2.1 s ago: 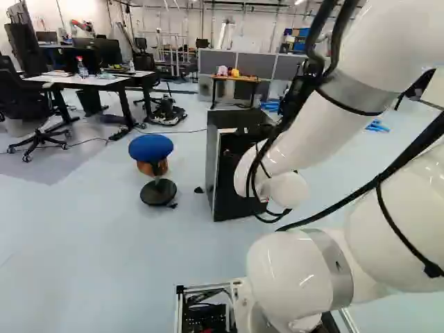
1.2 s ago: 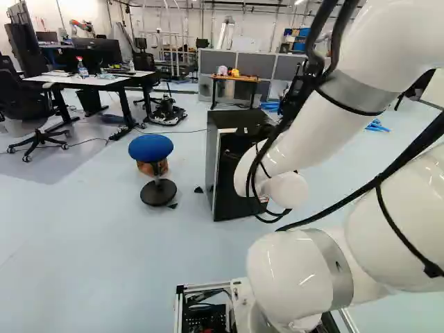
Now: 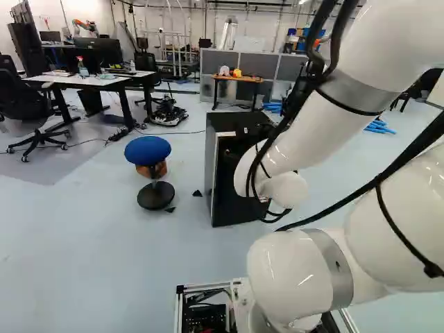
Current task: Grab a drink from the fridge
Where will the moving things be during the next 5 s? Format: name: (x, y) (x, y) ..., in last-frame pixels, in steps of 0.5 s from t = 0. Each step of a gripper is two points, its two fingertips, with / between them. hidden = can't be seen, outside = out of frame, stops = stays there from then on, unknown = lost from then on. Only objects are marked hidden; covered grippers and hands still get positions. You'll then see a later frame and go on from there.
robot's right gripper: (227, 151)/(257, 150) (227, 151)/(257, 150) (227, 151)/(257, 150) (227, 151)/(257, 150) (223, 149)/(253, 149) (221, 144)/(250, 147) (213, 139)/(241, 142) (207, 138)/(234, 140) (206, 137)/(232, 140) (208, 138)/(234, 141) (213, 139)/(237, 144)

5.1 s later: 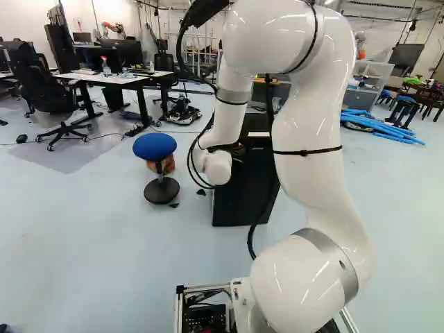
robot's right gripper: (213, 139)/(238, 144) (215, 138)/(238, 143) (212, 137)/(236, 143) (212, 137)/(235, 146) (214, 138)/(235, 148) (214, 137)/(234, 149) (216, 138)/(236, 150) (219, 139)/(238, 152) (221, 140)/(240, 154) (221, 143)/(240, 157) (222, 145)/(241, 159)

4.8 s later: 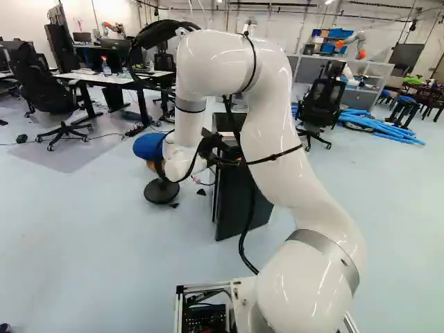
black mini fridge door: (250, 188) (251, 189) (251, 190) (252, 192) (254, 196) (257, 200) (261, 204) (267, 208) (275, 211) (283, 213) (293, 214)
robot's right gripper: (221, 144)/(240, 159) (224, 144)/(243, 159) (228, 148)/(247, 164) (233, 151)/(252, 168) (238, 156)/(258, 174) (244, 161)/(264, 180) (252, 166)/(271, 188) (262, 171)/(279, 196) (274, 177)/(285, 206) (285, 183)/(287, 213) (296, 179)/(289, 206)

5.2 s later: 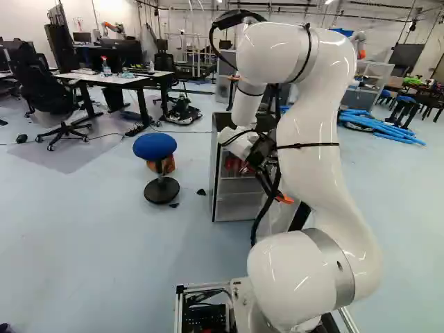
black mini fridge door: (298, 214) (308, 212) (316, 208) (320, 203) (322, 200) stops
robot's right gripper: (301, 177)/(291, 202) (309, 175)/(293, 197) (320, 173)/(301, 192) (332, 170)/(312, 188) (335, 167)/(317, 186) (330, 163)/(321, 186) (320, 156)/(322, 181) (306, 150)/(317, 174) (293, 147)/(311, 169) (284, 146)/(306, 165) (272, 149)/(297, 164)

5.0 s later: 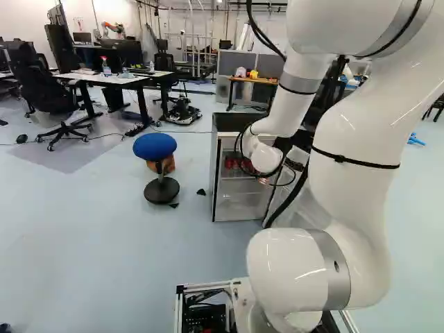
robot's right gripper: (272, 149)/(297, 164) (257, 154)/(282, 164) (243, 162)/(268, 167) (239, 168)/(264, 172) (238, 173)/(262, 177) (237, 177)/(260, 180) (237, 175)/(259, 178) (238, 173)/(260, 177) stops

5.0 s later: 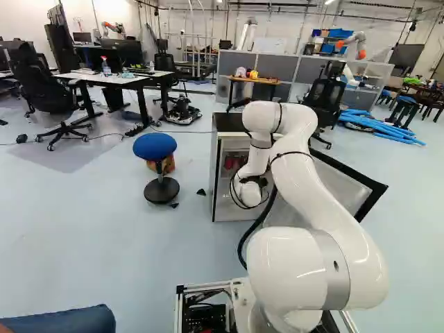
robot's right gripper: (241, 174)/(261, 178) (240, 175)/(261, 178) (239, 172)/(259, 176) (239, 170)/(259, 173) (240, 168)/(259, 172) (241, 167)/(260, 171) (241, 166)/(259, 170) (240, 166)/(259, 169) stops

